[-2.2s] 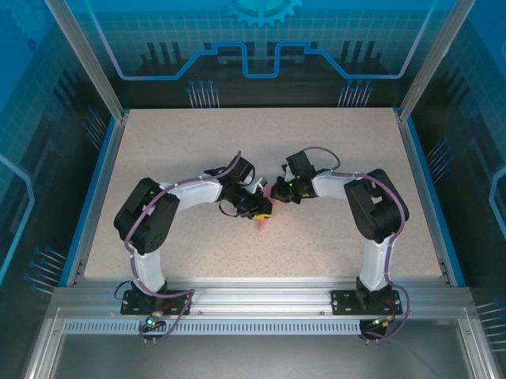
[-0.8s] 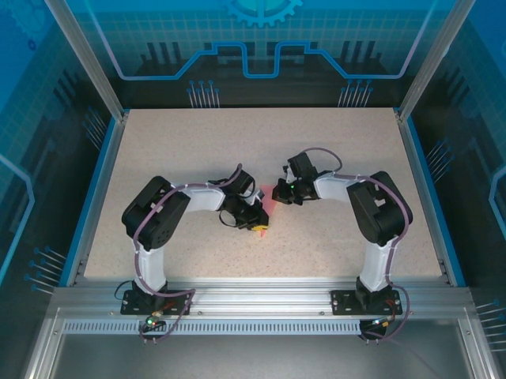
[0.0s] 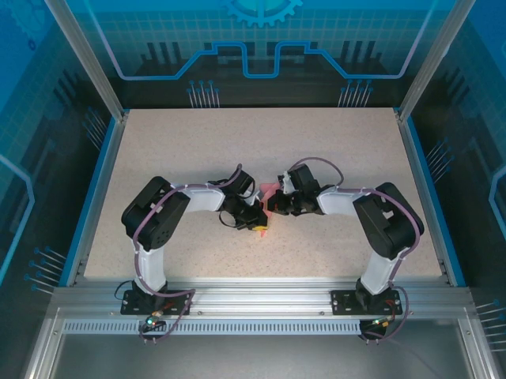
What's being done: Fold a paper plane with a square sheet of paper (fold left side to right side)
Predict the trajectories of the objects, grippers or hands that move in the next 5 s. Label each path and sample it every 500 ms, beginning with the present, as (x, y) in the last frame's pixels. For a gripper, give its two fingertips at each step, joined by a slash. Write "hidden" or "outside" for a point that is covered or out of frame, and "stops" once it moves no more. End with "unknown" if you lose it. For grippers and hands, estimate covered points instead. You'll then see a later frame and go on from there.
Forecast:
robot's right gripper: (267, 208)/(267, 208) (268, 210)/(268, 210) (268, 208)/(268, 208) (274, 197)/(274, 197) (281, 184)/(281, 184) (286, 174)/(286, 174) (270, 195)/(270, 195) (269, 205)/(269, 205) stops

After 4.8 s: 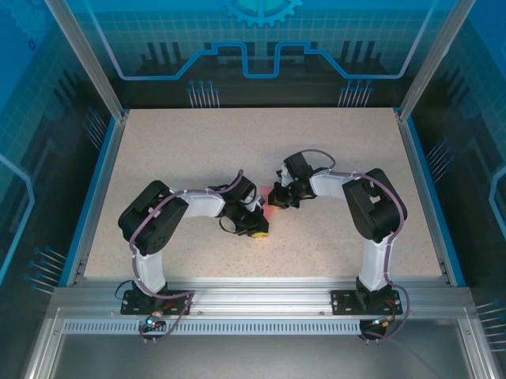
pink paper plane: (268, 203) (268, 203) (268, 203) (269, 203) (269, 203) (266, 206) (261, 212) (258, 216) (262, 217) stops
robot's left gripper: (266, 235)/(268, 235) (266, 236)/(267, 236) (264, 238)/(265, 237) (259, 238)/(263, 237) (233, 203)/(245, 198) (227, 200)/(241, 195) (217, 190)/(233, 185) (214, 190)/(231, 184) (212, 191)/(231, 185) (205, 186)/(229, 179) (204, 185)/(228, 179)
robot's right gripper: (269, 205)/(269, 205) (270, 205)/(270, 205) (269, 206)/(269, 206) (269, 203)/(270, 204) (268, 188)/(281, 190) (270, 206)/(276, 207) (262, 196)/(262, 196) (272, 217)/(272, 217) (279, 216)/(287, 216) (264, 225)/(280, 222) (261, 230)/(274, 227)

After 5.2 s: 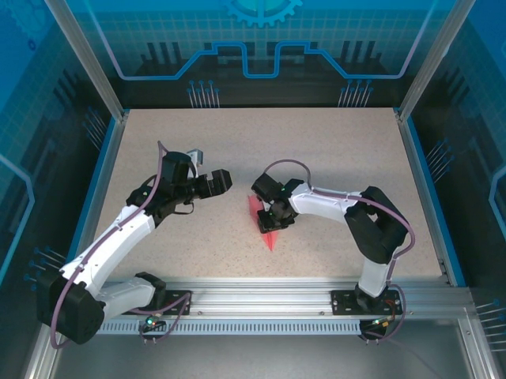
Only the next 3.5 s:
pink paper plane: (264, 219) (271, 183) (274, 169) stops
robot's left gripper: (204, 185)/(228, 179) (203, 185)/(228, 180) (204, 186)/(228, 181) (203, 187)/(228, 182) (200, 185)/(224, 179) (174, 177)/(197, 163) (149, 178)/(176, 168) (162, 179)/(190, 178)
robot's right gripper: (265, 229)/(272, 227) (270, 194)/(270, 194) (274, 179)/(275, 179) (274, 182)/(277, 182) (273, 179)/(280, 179) (290, 172)/(309, 169) (338, 184)/(367, 188) (333, 178)/(360, 178)

